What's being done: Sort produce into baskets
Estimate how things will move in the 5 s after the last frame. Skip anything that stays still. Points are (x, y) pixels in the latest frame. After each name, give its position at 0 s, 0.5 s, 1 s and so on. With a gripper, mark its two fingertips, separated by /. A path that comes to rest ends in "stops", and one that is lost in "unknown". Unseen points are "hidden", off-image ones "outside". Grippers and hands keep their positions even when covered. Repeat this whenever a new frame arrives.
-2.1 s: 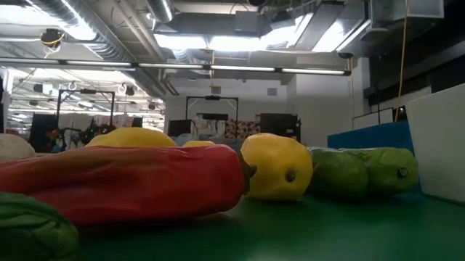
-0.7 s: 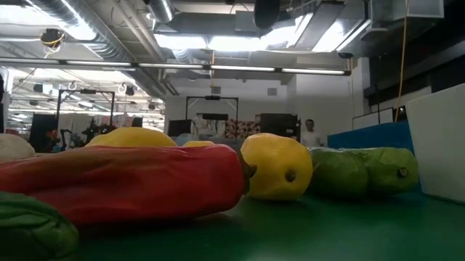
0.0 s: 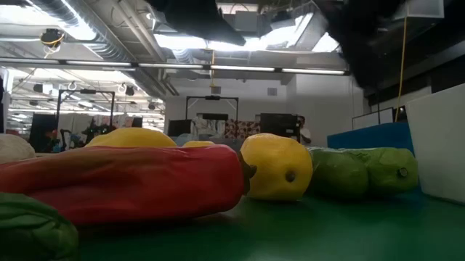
small yellow fruit: (198, 157) (198, 157) (198, 157) (198, 157) (198, 157) (198, 157) (205, 157) (216, 158) (227, 158) stops
robot's left gripper: (245, 46)/(245, 45) (243, 49)/(243, 48) (243, 50)/(243, 47) (230, 66)/(222, 63) (180, 124)/(155, 123) (167, 149)/(139, 151) (151, 172)/(125, 175) (159, 163)/(149, 165) (215, 48)/(214, 42) outside outside
robot's right gripper: (333, 29)/(332, 37) (415, 70)/(422, 78) (462, 92)/outside (439, 71)/(450, 83) (431, 59)/(439, 73) (431, 59)/(439, 73) (430, 58)/(437, 72) (401, 47)/(409, 61) outside outside outside

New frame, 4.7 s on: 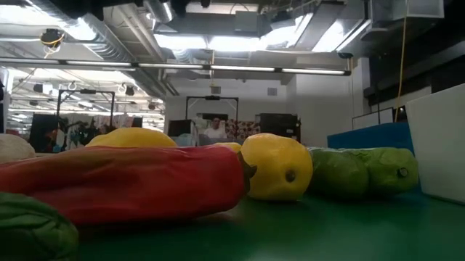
robot's left gripper: outside outside outside outside outside (231, 48)/(230, 44) (228, 58)/(228, 52) (227, 58)/(229, 51) (221, 75)/(220, 71) (149, 132)/(157, 134) (97, 123)/(114, 125)
robot's right gripper: outside outside outside outside outside outside (383, 50)/(393, 56) outside outside (441, 70)/(457, 77) (431, 68)/(447, 75)

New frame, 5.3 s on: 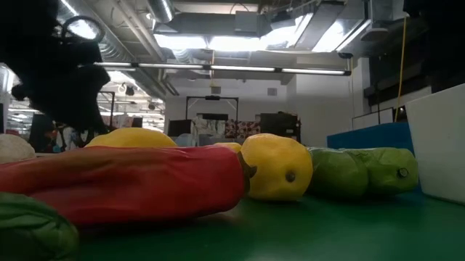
small brown potato: hidden hidden hidden (129, 90) (147, 83) hidden hidden hidden hidden hidden hidden
robot's left gripper: (83, 132)/(101, 135) (70, 163)/(88, 173) (75, 166)/(82, 169) (126, 97)/(131, 95) (153, 80)/(157, 79) (160, 112)/(168, 111) (188, 106)/(187, 95) (204, 98)/(194, 93) (211, 149)/(202, 148) (205, 165)/(196, 164) (212, 148)/(211, 145)
robot's right gripper: (430, 68)/(446, 75) (431, 68)/(446, 75) (426, 66)/(440, 74) (413, 63)/(427, 71) (407, 60)/(420, 69) (407, 60)/(421, 69) (406, 59)/(420, 69) (403, 56)/(416, 67) stops

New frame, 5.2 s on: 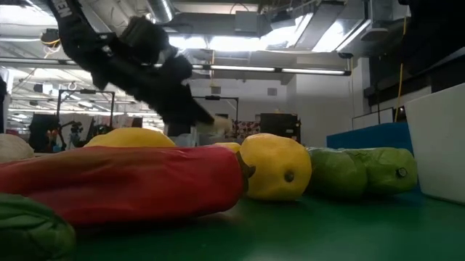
pale beige vegetable: (214, 125) (165, 122) hidden hidden hidden hidden hidden hidden hidden hidden hidden
robot's left gripper: (210, 124)/(213, 119) (161, 121)/(169, 121) (158, 124)/(168, 124) (165, 123)/(156, 112) (142, 118)/(129, 106) (144, 143)/(131, 139) (142, 180)/(130, 183) (144, 175)/(140, 178) (181, 108)/(186, 106) (151, 117)/(158, 117) (165, 124)/(167, 117)
robot's right gripper: (403, 56)/(416, 67) (401, 55)/(413, 66) (400, 55)/(412, 66) (401, 61)/(413, 71) (407, 68)/(419, 79) (405, 66)/(417, 78) (406, 66)/(418, 78) (403, 65)/(416, 78) (399, 64)/(412, 76) (396, 63)/(408, 74) (394, 62)/(406, 73)

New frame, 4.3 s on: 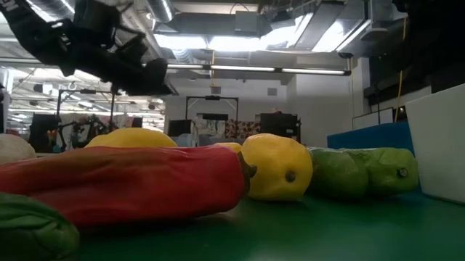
robot's left gripper: (165, 95)/(170, 94) (150, 116)/(160, 116) (157, 115)/(147, 95) (158, 34)/(135, 10) (155, 121)/(129, 112) (142, 165)/(115, 164) (181, 156)/(172, 162) (171, 143)/(147, 144) (172, 94)/(156, 80) (150, 92)/(111, 75) (164, 141)/(133, 141)
robot's right gripper: (400, 64)/(411, 76) (394, 62)/(406, 73) (394, 62)/(406, 73) (394, 61)/(406, 73) (393, 60)/(405, 73) (393, 60)/(405, 73) (393, 60)/(404, 72) stops

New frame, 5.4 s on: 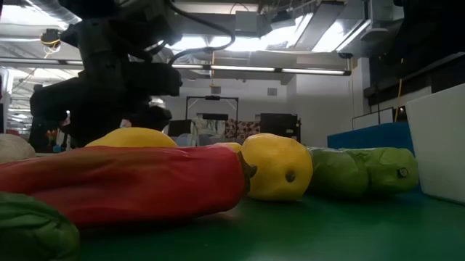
yellow lemon: hidden hidden (222, 102) (214, 118) hidden hidden hidden hidden hidden hidden hidden
robot's left gripper: (152, 181)/(120, 190) (157, 168)/(134, 174) (229, 104)/(235, 110) (220, 122)/(229, 123) (221, 121)/(229, 127) (229, 120)/(222, 107) (245, 95)/(197, 96) (253, 140)/(211, 152) (250, 165)/(214, 173) (246, 166)/(220, 172) (245, 116)/(245, 119)

